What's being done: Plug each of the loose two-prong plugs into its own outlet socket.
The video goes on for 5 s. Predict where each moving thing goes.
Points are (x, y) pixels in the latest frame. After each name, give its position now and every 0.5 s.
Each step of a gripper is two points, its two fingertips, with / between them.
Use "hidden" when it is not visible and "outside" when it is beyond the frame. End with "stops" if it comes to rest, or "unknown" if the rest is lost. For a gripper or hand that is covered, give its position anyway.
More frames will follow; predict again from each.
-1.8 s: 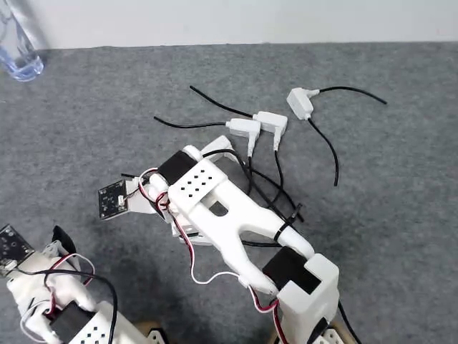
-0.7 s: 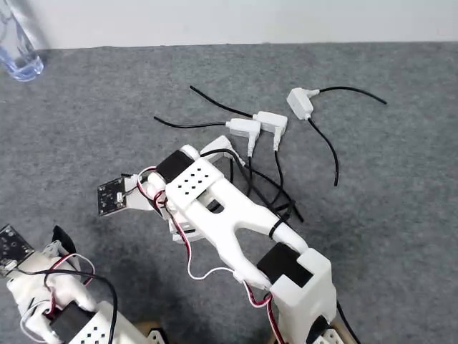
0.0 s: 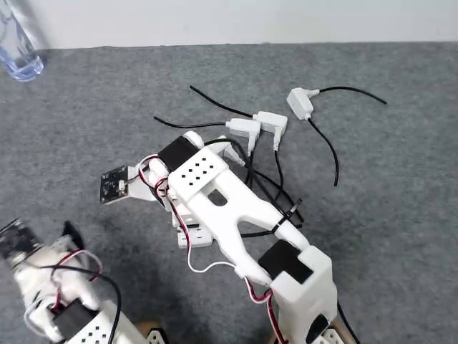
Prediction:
left gripper: (67, 221)/(57, 241) (150, 196)/(117, 216) (141, 194)/(111, 218) (136, 194)/(107, 219) (133, 194)/(104, 219) (133, 194)/(104, 219) (138, 193)/(109, 217) (150, 191)/(120, 212) (159, 190)/(130, 208) (162, 192)/(133, 209) (164, 194)/(136, 210)
right gripper: (193, 213)/(192, 202) (190, 209)/(190, 197) (203, 212)/(203, 201) (230, 217)/(231, 206) (247, 221)/(248, 209) (247, 222)/(248, 209) (236, 221)/(237, 208) (215, 219)/(216, 207) (197, 217)/(198, 205) (191, 213)/(192, 202) (186, 210)/(187, 199)

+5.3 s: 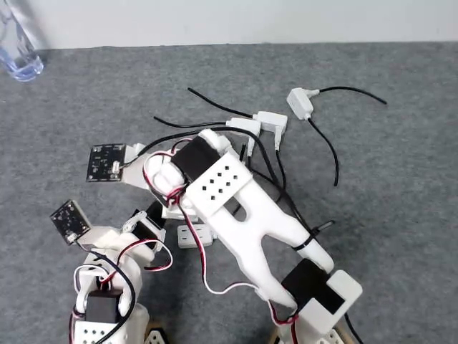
left gripper: (165, 195)/(137, 210) (165, 195)/(137, 210) (165, 195)/(137, 210) (160, 191)/(134, 211) (135, 186)/(107, 212) (140, 187)/(111, 211) (140, 187)/(111, 211) (140, 187)/(111, 211) (140, 187)/(111, 211) (151, 189)/(124, 205) (161, 191)/(135, 199)
right gripper: (182, 209)/(183, 197) (183, 206)/(184, 194) (182, 205)/(183, 193) (182, 202)/(183, 186) (233, 196)/(233, 175) (224, 205)/(222, 186) (219, 212)/(217, 195) (216, 214)/(214, 200) (216, 214)/(215, 203) (203, 218)/(202, 207) (192, 221)/(192, 210)

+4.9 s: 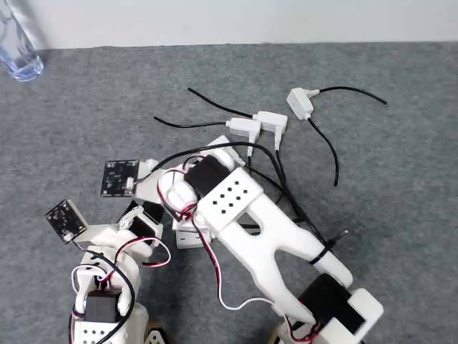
white two-prong plug with black cord: hidden hidden hidden hidden hidden hidden (167, 204) (216, 210) hidden hidden hidden
left gripper: (161, 191)/(135, 199) (160, 191)/(134, 199) (159, 189)/(132, 199) (158, 189)/(132, 199) (157, 188)/(131, 199) (147, 192)/(123, 207) (101, 212)/(88, 229) (93, 217)/(83, 235) stops
right gripper: (192, 221)/(192, 210) (188, 220)/(188, 208) (185, 216)/(185, 205) (183, 212)/(184, 201) (183, 210)/(183, 198) (184, 208)/(184, 197) (186, 210)/(186, 198) (228, 204)/(227, 187) (239, 207)/(237, 189) (239, 214)/(237, 196) (243, 218)/(241, 202)

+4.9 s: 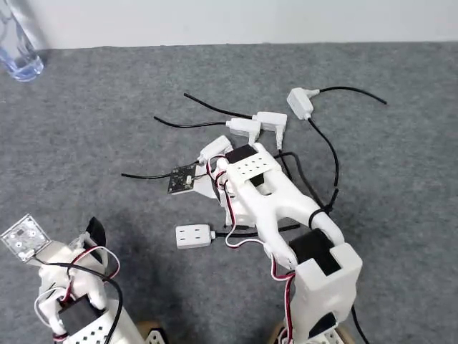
white two-prong plug with black cord: hidden (248, 214) hidden hidden hidden hidden (227, 213) (221, 211) (212, 208) (209, 204) (208, 201)
left gripper: (93, 217)/(83, 235) (93, 217)/(83, 235) (93, 217)/(83, 235) (93, 217)/(83, 235) (93, 217)/(83, 235) (93, 217)/(83, 235) (104, 211)/(81, 235) (110, 208)/(82, 235) stops
right gripper: (240, 219)/(238, 201) (249, 217)/(248, 204) (247, 219)/(245, 206) (243, 220)/(241, 206) (242, 219)/(240, 206) (239, 219)/(238, 207) (233, 217)/(232, 206) (225, 214)/(224, 204) (216, 211)/(214, 200) (213, 207)/(212, 197) (212, 204)/(211, 193)

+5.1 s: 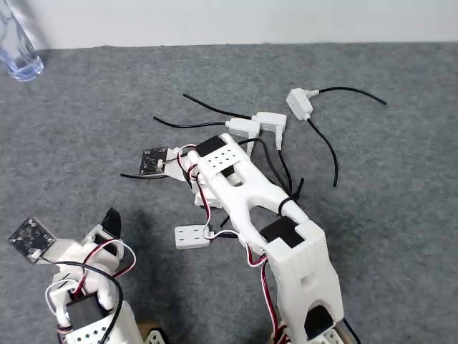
left gripper: (112, 208)/(84, 236) (145, 182)/(116, 204) (172, 180)/(143, 197) (173, 186)/(147, 198) (173, 187)/(147, 198) (171, 188)/(146, 197) (170, 189)/(145, 197) (169, 189)/(145, 197) (169, 190)/(145, 198) (157, 190)/(136, 199) (109, 184)/(94, 206)
right gripper: (212, 204)/(210, 193) (200, 202)/(199, 191) (196, 202)/(196, 191) (190, 206)/(191, 195) (196, 210)/(198, 199) (194, 213)/(195, 201) (192, 213)/(193, 202) (191, 212)/(192, 200) (190, 211)/(192, 200) (188, 211)/(189, 200) (184, 213)/(186, 200)

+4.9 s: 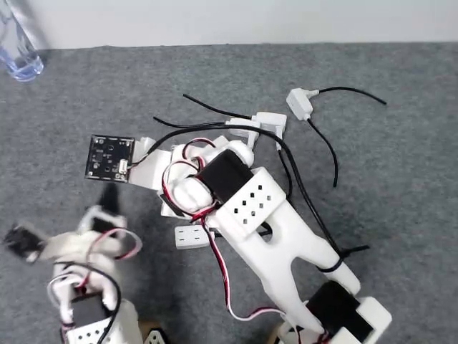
left gripper: (112, 183)/(97, 204) (101, 190)/(82, 215) (90, 197)/(68, 226) (84, 201)/(59, 232) (84, 201)/(59, 232) (84, 201)/(59, 232) (84, 201)/(59, 232) (96, 195)/(70, 227) (134, 190)/(107, 209) (160, 190)/(136, 196) (173, 191)/(151, 192)
right gripper: (184, 211)/(185, 198) (186, 221)/(187, 206) (189, 231)/(189, 215) (191, 237)/(190, 221) (191, 240)/(190, 224) (191, 239)/(190, 223) (191, 240)/(189, 224) (191, 240)/(191, 225) (197, 232)/(198, 218) (201, 225)/(202, 211) (201, 220)/(203, 206)

